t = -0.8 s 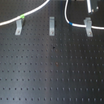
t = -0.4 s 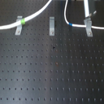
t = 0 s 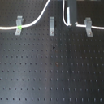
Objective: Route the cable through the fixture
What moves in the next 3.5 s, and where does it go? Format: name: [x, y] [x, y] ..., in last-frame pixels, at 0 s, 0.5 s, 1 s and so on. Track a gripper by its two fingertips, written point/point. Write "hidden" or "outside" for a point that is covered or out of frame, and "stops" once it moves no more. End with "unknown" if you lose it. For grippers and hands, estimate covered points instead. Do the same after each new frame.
white cable with green and blue tape: [52, 18] [52, 18] [51, 19] [51, 19] [51, 20] [51, 21] [51, 23] [51, 23]
robot gripper: outside outside [44, 7]/[45, 6] [43, 9]/[45, 7] [41, 11]/[44, 10] [40, 14]/[42, 12] [39, 17]/[41, 15] [39, 17]/[41, 16]

